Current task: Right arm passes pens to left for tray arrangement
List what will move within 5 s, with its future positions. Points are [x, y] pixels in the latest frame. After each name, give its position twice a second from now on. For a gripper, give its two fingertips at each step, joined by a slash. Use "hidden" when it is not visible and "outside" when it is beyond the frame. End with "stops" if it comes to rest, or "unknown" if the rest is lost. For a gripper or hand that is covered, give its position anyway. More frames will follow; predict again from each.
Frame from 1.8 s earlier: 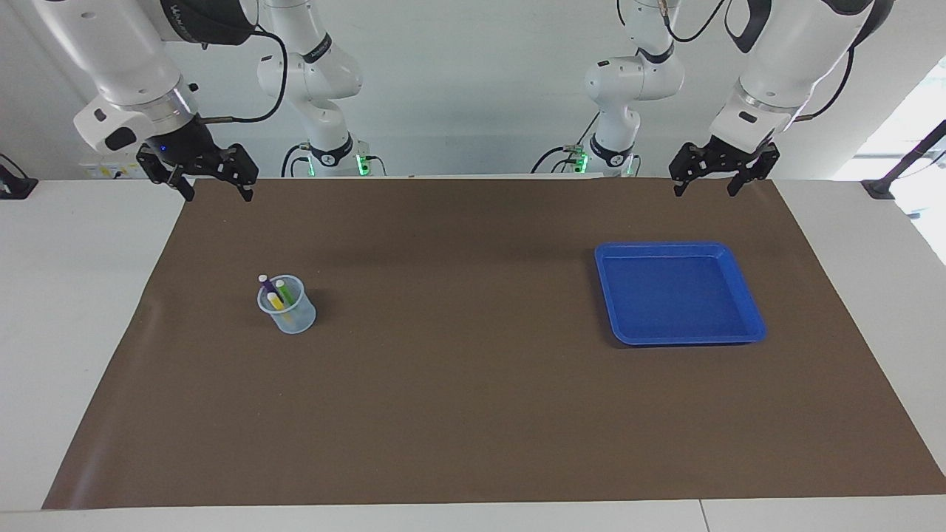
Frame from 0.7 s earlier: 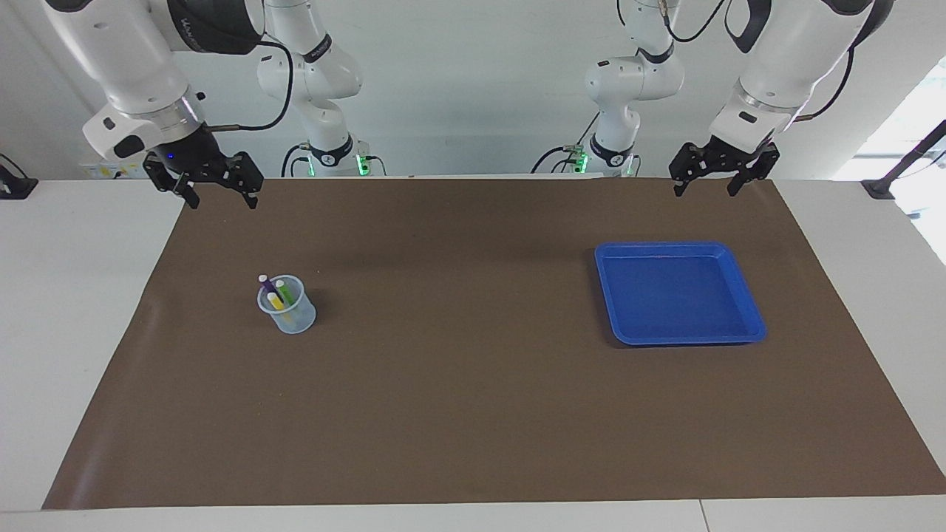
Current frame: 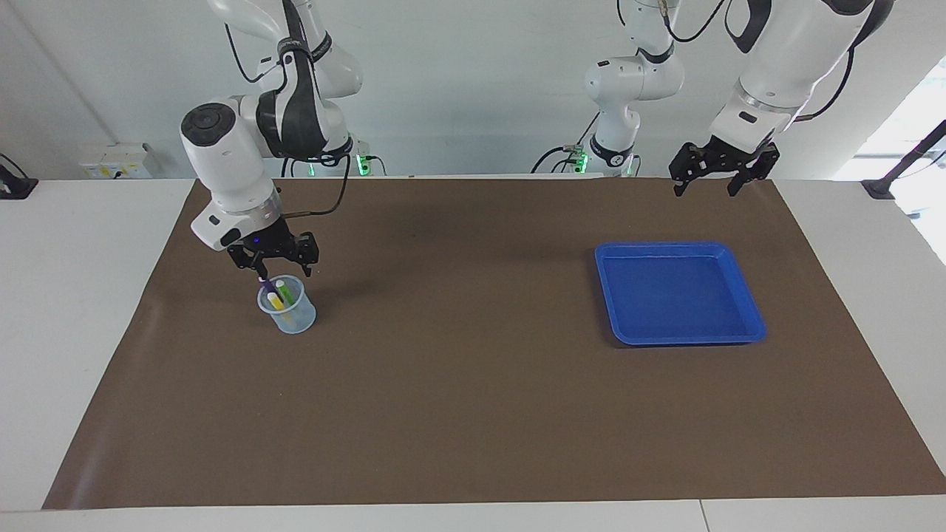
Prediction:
green pen: [290, 304] [290, 304] [290, 304] [291, 304] [278, 279] [330, 248] [399, 218] [467, 187] [520, 159] [537, 149] [541, 148]
robot's left gripper: [681, 194]/[731, 192] [681, 194]/[731, 192] [681, 194]/[731, 192] [681, 194]/[731, 192] [680, 193]/[730, 192] [663, 194]/[701, 188] [646, 204]/[655, 186] [609, 202]/[604, 174] [574, 177]/[557, 146] [557, 172]/[540, 139] [551, 169]/[536, 140]
robot's right gripper: [265, 276]/[307, 274] [272, 283]/[309, 280] [277, 286]/[302, 284] [281, 287]/[289, 286] [265, 259]/[274, 258] [276, 218]/[285, 217] [369, 200]/[375, 199] [447, 171]/[453, 170] [506, 140]/[511, 140] [518, 130]/[523, 130] [521, 129]/[526, 129]

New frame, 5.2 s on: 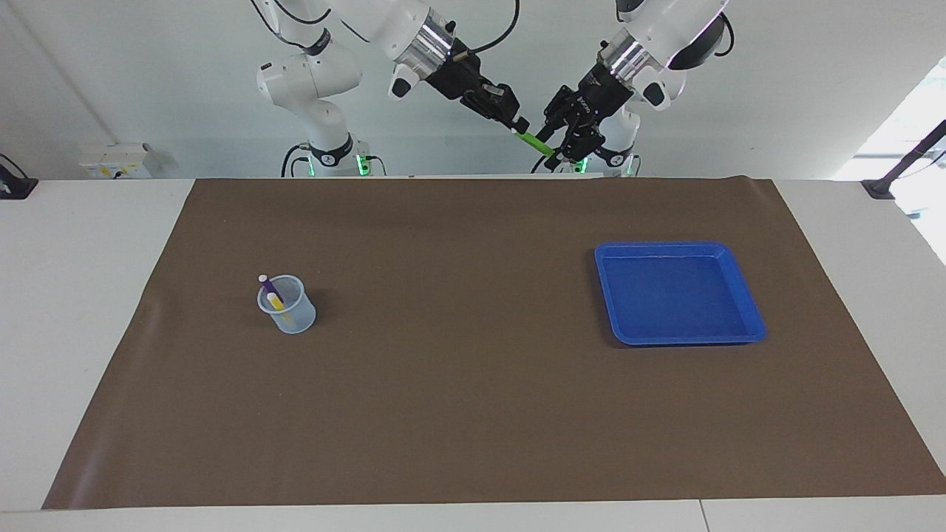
green pen: [541, 148] [542, 148] [543, 149] [544, 149] [565, 156] [604, 193] [637, 240] [658, 279] [647, 295] [646, 303] [643, 307]
robot's left gripper: [548, 168]/[536, 146] [547, 166]/[538, 149] [543, 160]/[540, 153] [548, 162]/[544, 156] [576, 173]/[573, 168] [607, 204]/[608, 200] [638, 252]/[643, 249] [659, 291]/[666, 290] [644, 304]/[651, 304] [643, 312]/[650, 312] [641, 313]/[655, 312]
robot's right gripper: [521, 129]/[526, 129] [521, 129]/[526, 129] [521, 131]/[526, 132] [504, 140]/[519, 142] [409, 180]/[445, 183] [301, 222]/[345, 219] [247, 254]/[291, 244] [239, 274]/[281, 262] [241, 281]/[281, 269] [246, 286]/[282, 275] [262, 284]/[270, 281]

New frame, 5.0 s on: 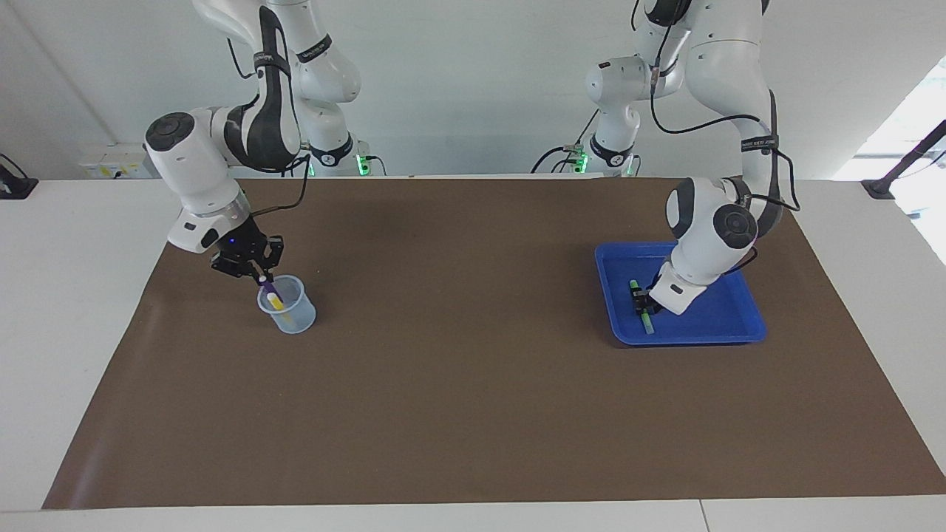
purple pen: [279, 300] [273, 286] [277, 248] [352, 231] [434, 216] [482, 194] [531, 170] [561, 158] [576, 155] stops
robot's left gripper: [641, 313]/[656, 312] [632, 312]/[669, 309] [642, 294]/[681, 290] [633, 239]/[664, 228] [619, 201]/[627, 178] [626, 178]/[607, 150] [587, 125]/[560, 105] [560, 126]/[535, 108] [584, 144]/[554, 127] [581, 159]/[558, 141] [580, 162]/[559, 145]
robot's right gripper: [262, 284]/[270, 281] [256, 267]/[264, 264] [263, 226]/[272, 223] [324, 217]/[333, 214] [422, 196]/[430, 194] [474, 171]/[479, 168] [524, 148]/[528, 148] [549, 141]/[553, 142] [554, 136]/[559, 137] stops

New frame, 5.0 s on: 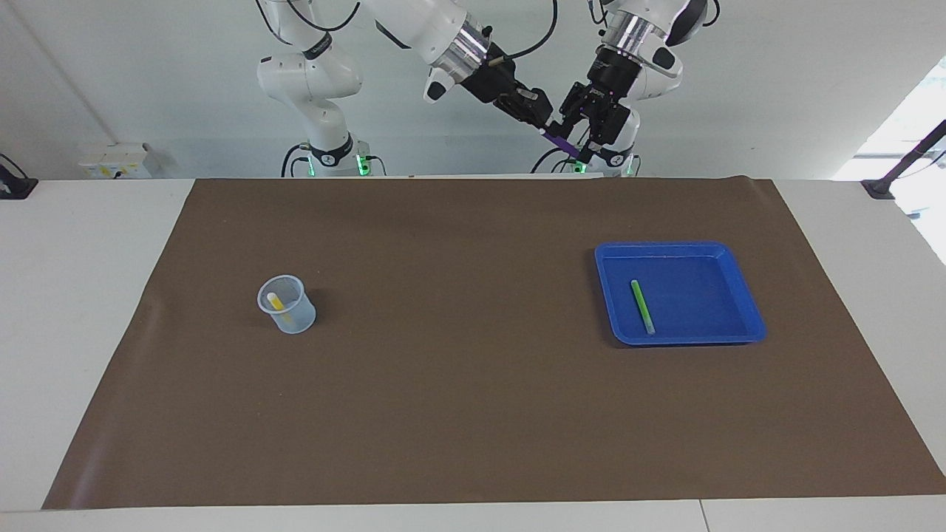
purple pen: [576, 154] [576, 154] [576, 154] [584, 158] [607, 177] [649, 219] [677, 262] [682, 288] [670, 295] stops
robot's left gripper: [581, 162]/[558, 144] [577, 165]/[565, 155] [573, 163]/[569, 160] [584, 170]/[579, 166] [611, 194]/[608, 190] [653, 235]/[654, 231] [688, 277]/[694, 274] [679, 301]/[685, 299] [670, 300]/[680, 299] [661, 300]/[695, 294] [666, 295]/[701, 290]
robot's right gripper: [554, 132]/[559, 133] [554, 132]/[559, 133] [554, 132]/[559, 133] [523, 141]/[547, 142] [413, 185]/[454, 187] [328, 232]/[376, 232] [273, 266]/[320, 261] [246, 282]/[293, 277] [246, 294]/[292, 288] [249, 300]/[293, 294] [260, 302]/[287, 298]

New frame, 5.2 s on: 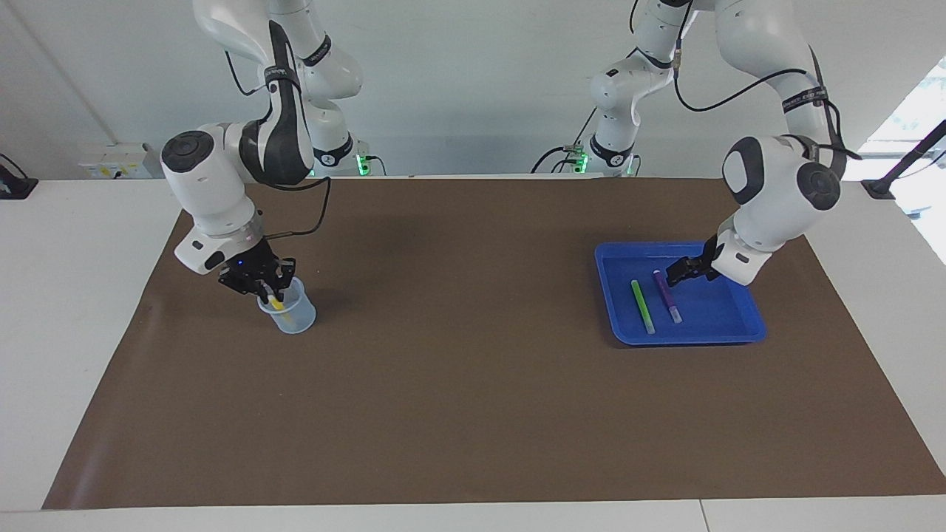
yellow pen: [285, 312] [280, 304] [268, 266] [302, 231] [369, 223] [431, 211] [514, 197] [543, 193] [547, 192] [555, 189] [560, 188]
robot's left gripper: [673, 285]/[709, 279] [655, 234]/[685, 218] [621, 195]/[635, 176] [622, 183]/[624, 164] [628, 186]/[625, 165] [627, 188]/[610, 164] [587, 182]/[562, 158] [565, 182]/[543, 158] [565, 197]/[541, 173] [570, 212]/[544, 187] [566, 213]/[544, 191]
robot's right gripper: [266, 302]/[282, 300] [266, 290]/[275, 289] [247, 228]/[257, 226] [293, 219]/[302, 218] [352, 208]/[358, 208] [417, 191]/[420, 192] [492, 179]/[495, 182] [524, 175]/[526, 178] [523, 175]/[526, 178] [529, 173]/[532, 175] [535, 170]/[539, 173]

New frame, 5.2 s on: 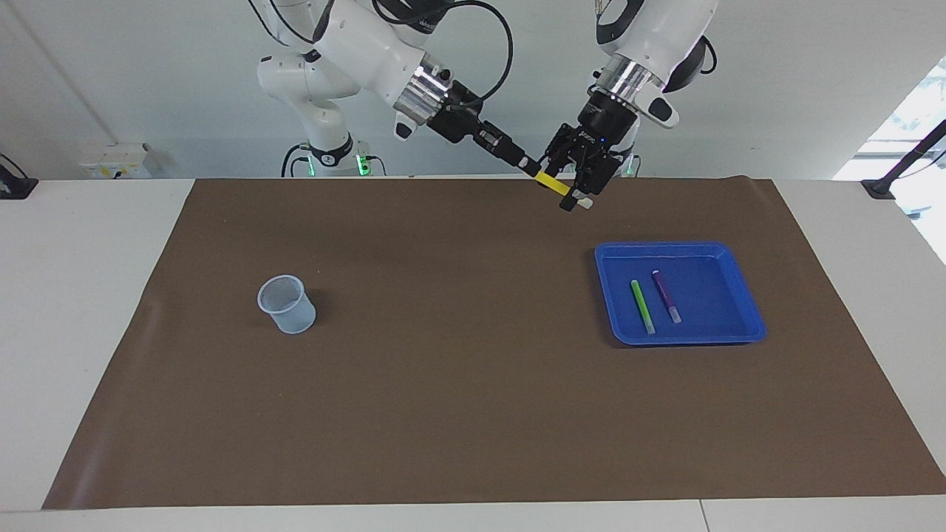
yellow pen: [560, 188] [560, 188] [560, 188] [560, 187] [560, 186] [560, 186] [563, 185] [591, 196] [665, 231] [698, 266] [701, 284]
robot's left gripper: [563, 210]/[542, 189] [558, 205]/[540, 185] [555, 200]/[541, 184] [556, 196]/[548, 186] [555, 194]/[551, 188] [556, 193]/[551, 188] [560, 195]/[556, 190] [592, 206]/[589, 201] [663, 236]/[665, 232] [697, 274]/[704, 272] [702, 287]/[709, 286]
robot's right gripper: [535, 171]/[539, 173] [535, 171]/[539, 173] [536, 171]/[539, 173] [536, 170]/[540, 172] [536, 170]/[540, 173] [537, 170]/[540, 172] [526, 168]/[539, 176] [437, 203]/[462, 213] [273, 234]/[312, 242] [169, 220]/[220, 226] [170, 201]/[224, 206]

